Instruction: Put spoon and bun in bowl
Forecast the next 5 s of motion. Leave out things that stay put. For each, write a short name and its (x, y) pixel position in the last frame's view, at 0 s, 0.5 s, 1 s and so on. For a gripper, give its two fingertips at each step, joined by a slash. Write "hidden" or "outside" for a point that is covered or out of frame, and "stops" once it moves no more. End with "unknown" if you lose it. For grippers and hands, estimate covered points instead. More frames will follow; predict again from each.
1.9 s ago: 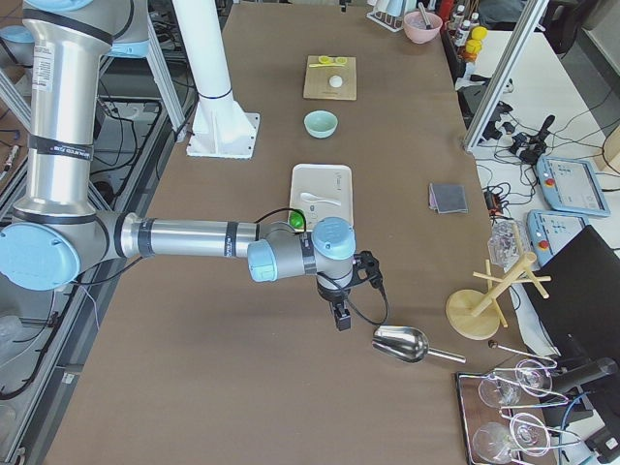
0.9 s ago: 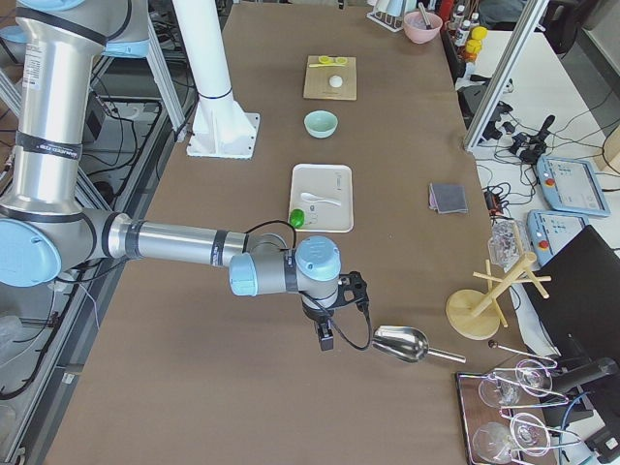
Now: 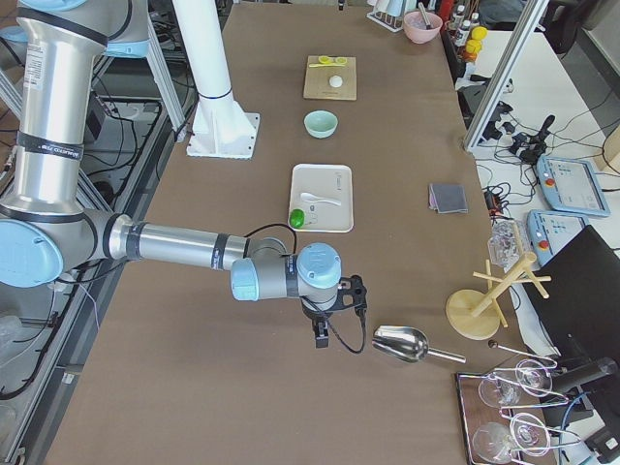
white spoon: (320, 199) (320, 199) (320, 199) (320, 199) (320, 199) (320, 199) (320, 199) (320, 198) (321, 197) (323, 167) (326, 134)
robot's left gripper: (341, 5)/(338, 13) (340, 6)/(338, 13) (340, 7)/(338, 14) (342, 7)/(340, 15) (343, 7)/(341, 15) (343, 7)/(341, 15) (343, 7)/(341, 15) (345, 7)/(343, 15) (346, 8)/(345, 16) (346, 18)/(347, 26) (339, 42)/(341, 51)
robot's right gripper: (316, 306)/(321, 339) (321, 276)/(319, 307) (329, 225)/(324, 250) (324, 190)/(318, 211) (320, 189)/(316, 206) (321, 193)/(318, 207) (324, 195)/(321, 207) (324, 198)/(322, 206) (325, 199)/(324, 200) (334, 170)/(333, 171) (329, 136)/(329, 137)

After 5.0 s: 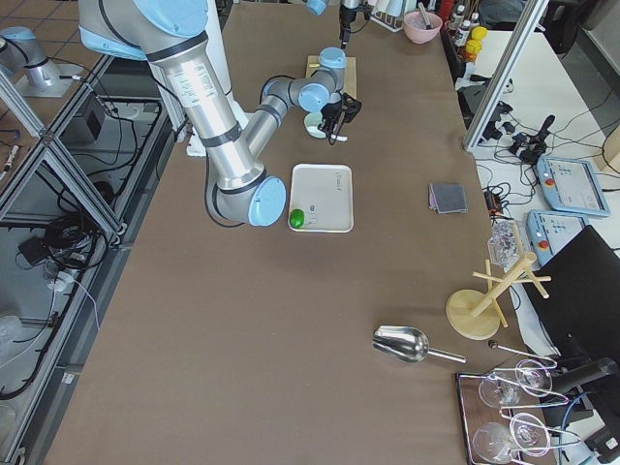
white spoon: (326, 134) (316, 109) (319, 115) (323, 124) (325, 127) (325, 127) (325, 127) (325, 127) (325, 127) hidden hidden
robot's left gripper: (339, 42)/(341, 51) (334, 56)/(336, 66) (334, 63)/(336, 72) (329, 65)/(333, 75) (325, 72)/(328, 83) (326, 80)/(328, 88) (328, 83)/(328, 83) (329, 80)/(329, 81) (321, 94)/(322, 95) (308, 107)/(309, 107) (304, 107)/(307, 114)
robot's right gripper: (329, 136)/(329, 137) (318, 113)/(317, 114) (325, 117)/(324, 118) (331, 121)/(329, 122) (339, 116)/(328, 124) (341, 114)/(325, 126) (341, 114)/(324, 126) (341, 114)/(324, 127) (342, 124)/(326, 139) (342, 136)/(328, 152) (343, 140)/(329, 156)

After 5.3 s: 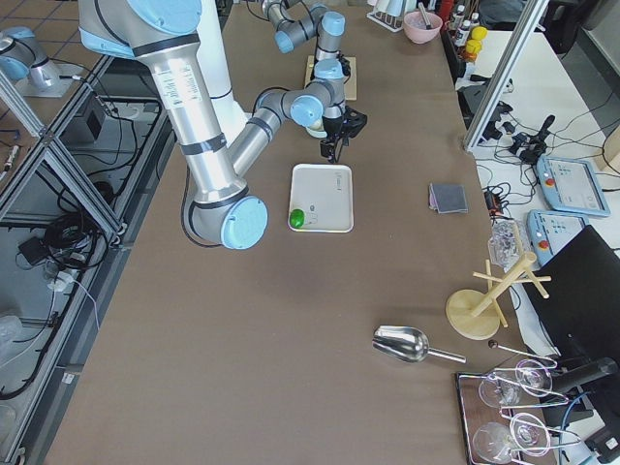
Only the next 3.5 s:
robot's left gripper: (311, 97)/(316, 108) (330, 72)/(331, 84) (352, 39)/(348, 50) (354, 16)/(350, 25) (351, 2)/(345, 10) (350, 1)/(345, 9) outside/(351, 4) outside/(353, 1)
robot's right gripper: (345, 147)/(332, 162) (345, 175)/(337, 193) (352, 203)/(347, 223) (358, 233)/(354, 258) (342, 268)/(337, 299) (334, 283)/(328, 315) (338, 290)/(330, 323) (339, 293)/(330, 327)

